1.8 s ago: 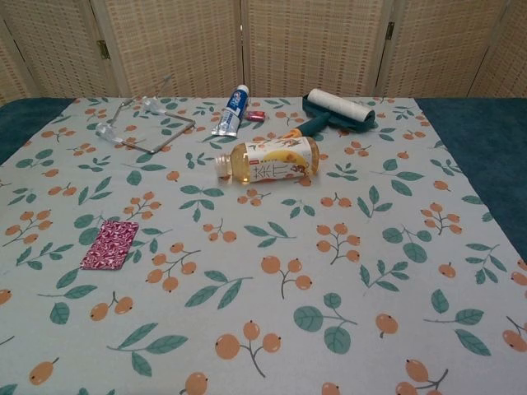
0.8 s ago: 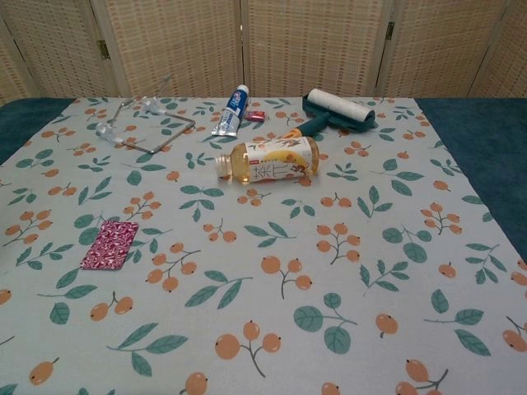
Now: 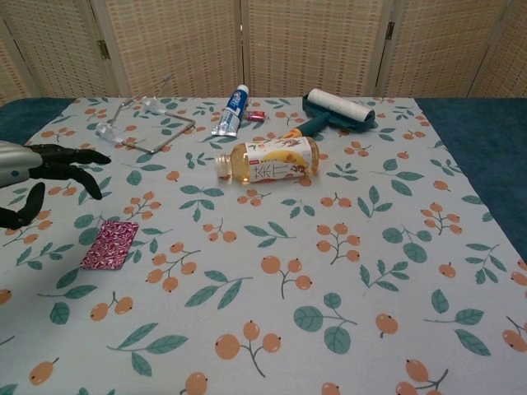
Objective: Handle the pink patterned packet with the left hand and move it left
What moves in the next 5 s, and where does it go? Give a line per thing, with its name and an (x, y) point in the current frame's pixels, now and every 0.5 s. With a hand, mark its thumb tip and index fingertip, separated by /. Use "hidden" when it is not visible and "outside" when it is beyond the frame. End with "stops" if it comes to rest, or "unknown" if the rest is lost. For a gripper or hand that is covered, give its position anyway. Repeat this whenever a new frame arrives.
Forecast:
pink patterned card: (110, 244) (110, 244) (110, 244) (109, 245) (86, 244) (55, 244) (45, 244) stops
pink patterned card: (110, 244) (110, 244) (110, 244) (110, 244) (100, 244) (92, 244) (91, 244) (91, 244) (90, 242) (87, 235) (85, 229)
left robot hand: (40, 185)/(100, 197) (68, 216)/(119, 225) (74, 226)/(120, 232) (79, 236)/(122, 239) (56, 240)/(102, 242) (16, 237)/(62, 235) (29, 235)/(77, 233) (49, 243)/(98, 240) (43, 257)/(92, 254) (55, 241)/(97, 227) (72, 228)/(107, 196)

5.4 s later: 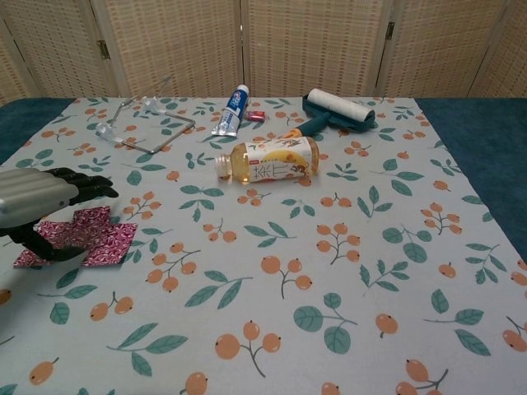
pink patterned card: (85, 229) (85, 229) (86, 227) (92, 221) (100, 211) (105, 205) stops
left robot hand: (84, 249)/(117, 196) (82, 251)/(114, 197) (82, 252)/(112, 198) (84, 244)/(111, 192) (86, 233)/(110, 184) (93, 223)/(116, 175) (75, 238)/(116, 181) (83, 257)/(127, 200) (92, 267)/(134, 214) (92, 267)/(134, 215) (96, 265)/(135, 218)

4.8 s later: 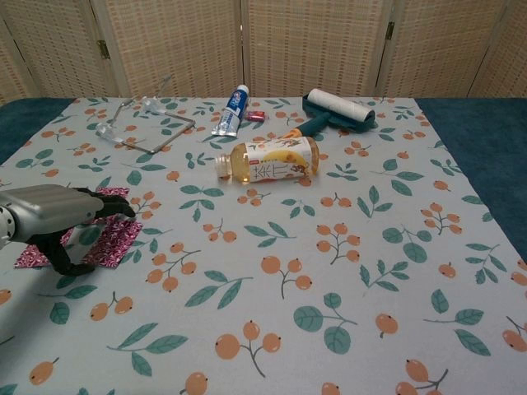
pink patterned card: (113, 243) (110, 238) (100, 231) (44, 231) (44, 239) stops
left robot hand: (94, 267)/(134, 216) (91, 261)/(130, 215) (77, 252)/(117, 207) (21, 253)/(60, 207) (19, 262)/(56, 216) (21, 262)/(58, 215) (23, 264)/(61, 212) (37, 249)/(77, 190) (78, 221)/(114, 170) (85, 227)/(119, 182) (88, 227)/(120, 186)

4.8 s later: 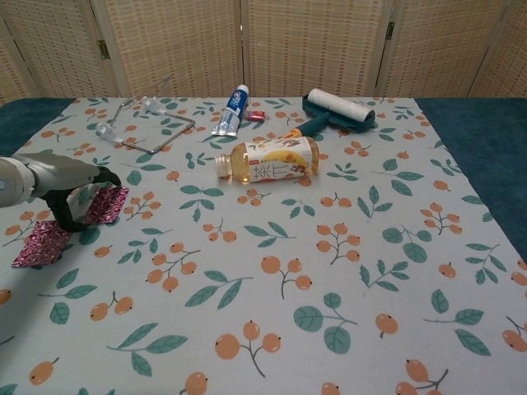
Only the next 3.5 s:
pink patterned card: (105, 205) (107, 207) (93, 198) (58, 211) (44, 234) (47, 241) stops
left robot hand: (87, 227)/(119, 185) (88, 228)/(120, 188) (71, 221)/(106, 178) (33, 237)/(75, 188) (19, 260)/(63, 208) (22, 268)/(65, 215) (21, 265)/(64, 209) outside

